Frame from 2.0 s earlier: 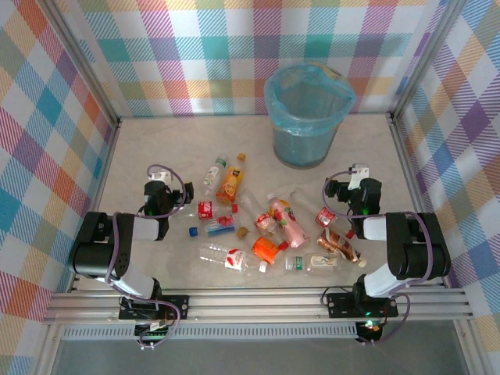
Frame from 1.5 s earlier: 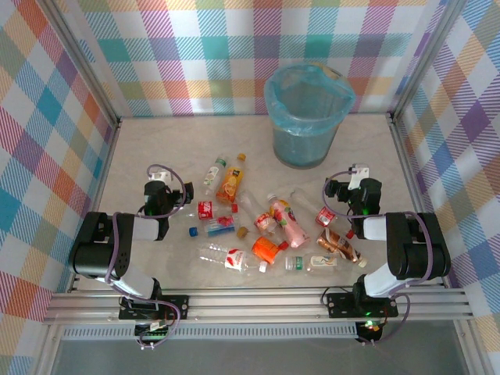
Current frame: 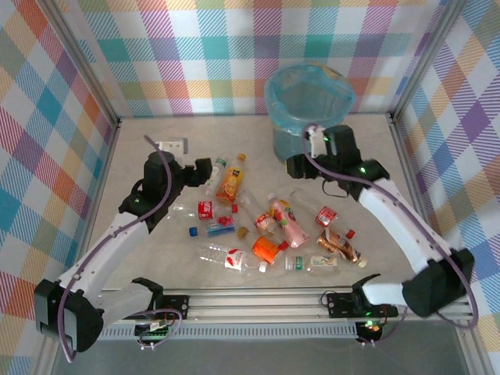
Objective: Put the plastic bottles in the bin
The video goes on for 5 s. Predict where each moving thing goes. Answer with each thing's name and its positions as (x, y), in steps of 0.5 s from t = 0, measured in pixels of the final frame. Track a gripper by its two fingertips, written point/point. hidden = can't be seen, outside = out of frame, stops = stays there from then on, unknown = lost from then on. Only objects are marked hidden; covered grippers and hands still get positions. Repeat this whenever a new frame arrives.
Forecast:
pink label bottle: (287, 221) (287, 221) (287, 221) (287, 221) (287, 221) (288, 220) (284, 206) (275, 176) (288, 91) (299, 71) (297, 85)
robot's left gripper: (183, 160)/(206, 160) (224, 185)/(243, 190) (221, 193)/(240, 199) (220, 194)/(238, 202) (220, 196)/(239, 204) (219, 196)/(238, 204) (219, 195)/(238, 203) (210, 151)/(232, 159) (226, 89)/(250, 95) (246, 82)/(268, 86) (250, 89)/(272, 93)
robot's right gripper: (290, 163)/(308, 159) (273, 186)/(286, 183) (263, 193)/(276, 189) (265, 197)/(277, 193) (266, 199)/(276, 195) (267, 197)/(273, 195) (265, 183)/(271, 180) (256, 146)/(262, 143) (277, 53)/(285, 48) (301, 33)/(309, 31) (287, 69)/(294, 68)

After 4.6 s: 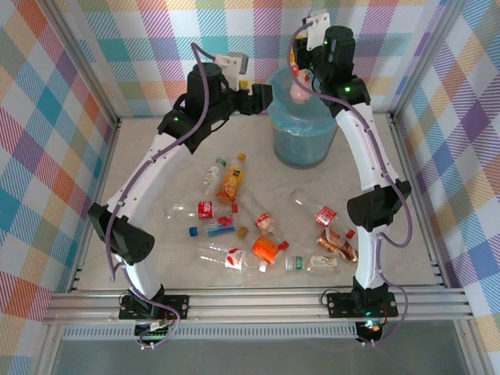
pink label bottle: (301, 71) (296, 89) hidden hidden hidden hidden hidden hidden hidden hidden hidden
clear bottle with red-and-white label and red cap: (261, 218) (261, 218) (261, 218) (261, 218) (261, 218) (261, 218) (261, 218) (262, 217) (266, 211) (271, 139) (284, 76)
robot's left gripper: (248, 84)/(271, 88) (249, 91)/(272, 94) (248, 95)/(271, 99) (243, 103)/(266, 106) (214, 131)/(239, 136) (185, 186)/(212, 190) (182, 204)/(209, 205) (182, 205)/(208, 206) (181, 196)/(208, 197) (192, 141)/(221, 145) (232, 71)/(260, 77)
robot's right gripper: (298, 37)/(305, 35) (287, 75)/(293, 73) (282, 76)/(296, 73) (271, 67)/(286, 63) (248, 107)/(265, 97) (242, 181)/(257, 171) (237, 202)/(253, 192) (241, 210)/(255, 200) (246, 203)/(256, 196) (238, 133)/(250, 122) (275, 43)/(292, 34)

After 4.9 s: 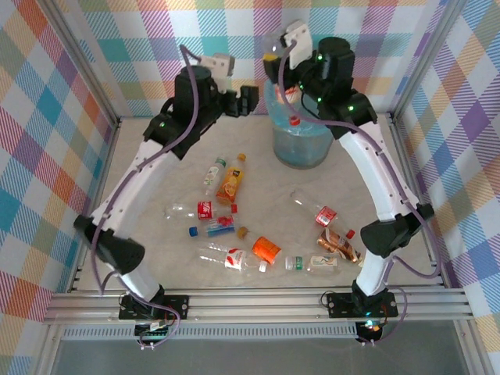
clear bottle with red-and-white label and red cap: (281, 78) (296, 67) (291, 84) (291, 94) hidden hidden hidden hidden hidden hidden hidden
robot's left gripper: (225, 83)/(253, 88) (257, 63)/(282, 66) (256, 84)/(279, 87) (254, 96)/(277, 98) (253, 99)/(276, 100) (254, 94)/(276, 95) (240, 96)/(264, 98) (222, 145)/(244, 150) (267, 198)/(280, 217) (273, 220)/(279, 245) (271, 215)/(278, 242)
robot's right gripper: (266, 57)/(282, 47) (288, 35)/(305, 30) (281, 59)/(297, 55) (278, 73)/(297, 69) (278, 77)/(298, 73) (276, 71)/(297, 67) (256, 74)/(276, 66) (268, 152)/(287, 143) (303, 214)/(323, 200) (294, 207)/(311, 192) (293, 208)/(308, 193)

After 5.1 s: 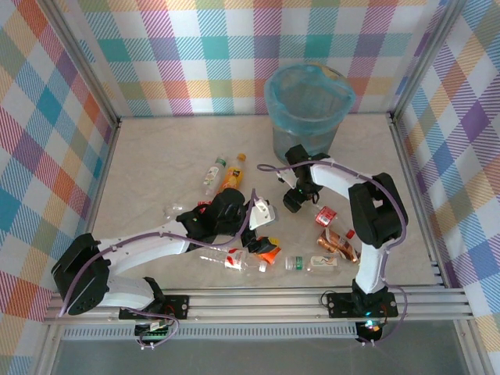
clear cola bottle with red label: (320, 213) (321, 202) (316, 177) (298, 111) (298, 108) (297, 104) (297, 102) hidden hidden hidden hidden
robot's left gripper: (271, 214)/(278, 241) (268, 205)/(276, 232) (268, 179)/(281, 207) (243, 121)/(269, 143) (232, 76)/(260, 84) (237, 82)/(263, 89) (241, 87)/(266, 94) (241, 89)/(266, 96) (241, 89)/(266, 96) (234, 90)/(260, 97) (201, 124)/(228, 132)
robot's right gripper: (293, 206)/(308, 193) (295, 193)/(305, 182) (289, 163)/(300, 152) (282, 93)/(297, 79) (264, 41)/(281, 31) (279, 60)/(295, 56) (283, 87)/(298, 85) (283, 91)/(303, 91) (282, 80)/(304, 80) (275, 64)/(300, 63) (232, 88)/(256, 83)

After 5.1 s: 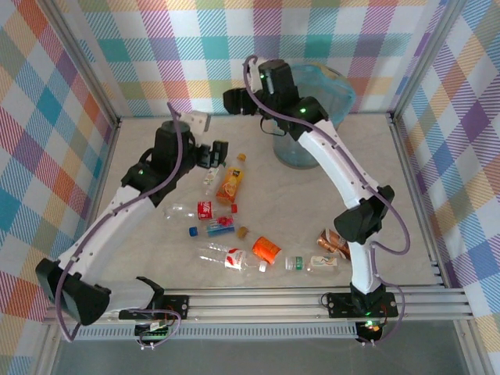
orange juice bottle with yellow cap: (231, 180) (231, 180) (231, 180) (231, 180) (229, 182) (231, 177) (227, 162) (242, 106) (298, 72) (310, 82) (309, 102)
robot's left gripper: (194, 134)/(221, 142) (177, 165)/(204, 171) (183, 168)/(209, 174) (183, 168)/(210, 174) (184, 168)/(210, 174) (185, 166)/(211, 172) (179, 159)/(206, 164) (187, 123)/(214, 127) (227, 107)/(251, 112) (233, 115)/(256, 121) (233, 116)/(257, 122)
robot's right gripper: (229, 97)/(251, 93) (223, 149)/(242, 148) (233, 158)/(251, 160) (236, 156)/(249, 159) (235, 157)/(242, 159) (239, 146)/(245, 148) (228, 120)/(236, 120) (228, 69)/(237, 66) (309, 14)/(321, 12) (297, 62)/(306, 58) (306, 84)/(314, 82)

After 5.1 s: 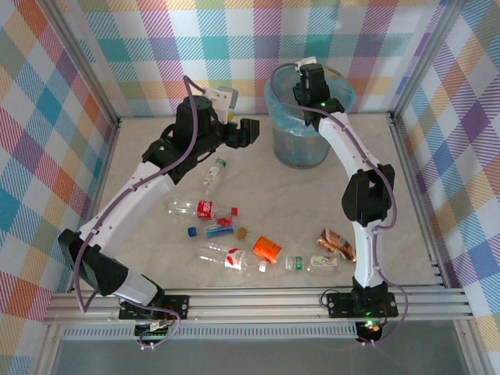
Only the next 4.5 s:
orange juice bottle with yellow cap: (309, 105) (305, 120) (303, 127) stops
clear cola bottle with red label: (201, 209) (201, 209) (201, 209) (201, 209) (201, 209) (201, 209) (200, 209) (200, 208) (196, 202) (189, 141)
robot's left gripper: (234, 117)/(257, 123) (236, 119)/(259, 125) (212, 136)/(238, 142) (167, 186)/(195, 187) (146, 223)/(171, 214) (138, 235)/(157, 219) (135, 238)/(152, 221) (135, 237)/(152, 221) (126, 229)/(144, 216) (105, 198)/(127, 186)
robot's right gripper: (306, 86)/(316, 83) (303, 87)/(316, 84) (286, 70)/(304, 67) (217, 119)/(236, 111) (187, 184)/(200, 171) (178, 216)/(188, 198) (175, 222)/(184, 199) (174, 219)/(178, 201) (169, 209)/(172, 195) (149, 138)/(157, 120)

